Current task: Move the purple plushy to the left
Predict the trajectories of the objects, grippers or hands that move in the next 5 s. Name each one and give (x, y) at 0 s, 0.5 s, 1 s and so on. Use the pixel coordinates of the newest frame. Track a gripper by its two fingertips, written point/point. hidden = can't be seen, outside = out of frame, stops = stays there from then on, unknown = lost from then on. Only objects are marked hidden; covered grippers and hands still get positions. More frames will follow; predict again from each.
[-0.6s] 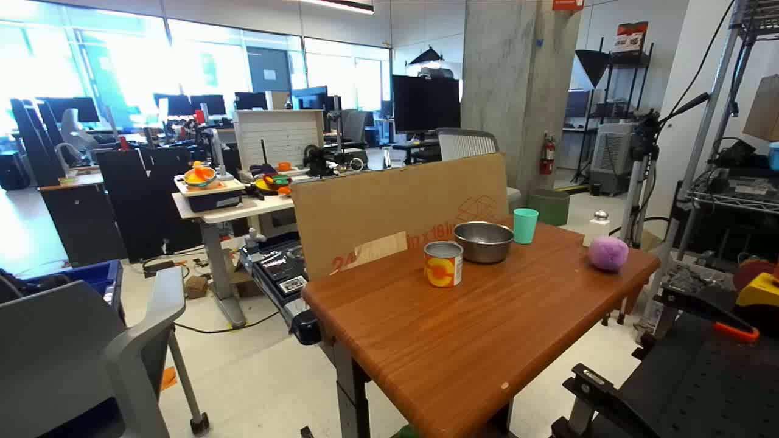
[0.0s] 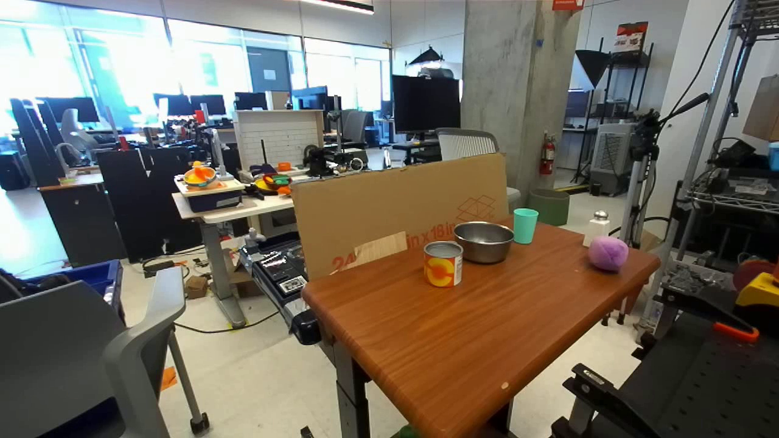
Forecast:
purple plush toy: (607, 253) (607, 253) (607, 253) (607, 253) (607, 253) (605, 253) (584, 253) (520, 258) (467, 268) (488, 303) (492, 269)
gripper: outside (711, 92)/(678, 111) (709, 130)/(664, 152) (710, 185)/(653, 202) (673, 223)/(615, 232) (634, 246)/(581, 253) (601, 248)/(576, 254) (514, 244)/(505, 244) (470, 270)/(460, 271) (495, 305)/(485, 307) (505, 265)/(480, 273)

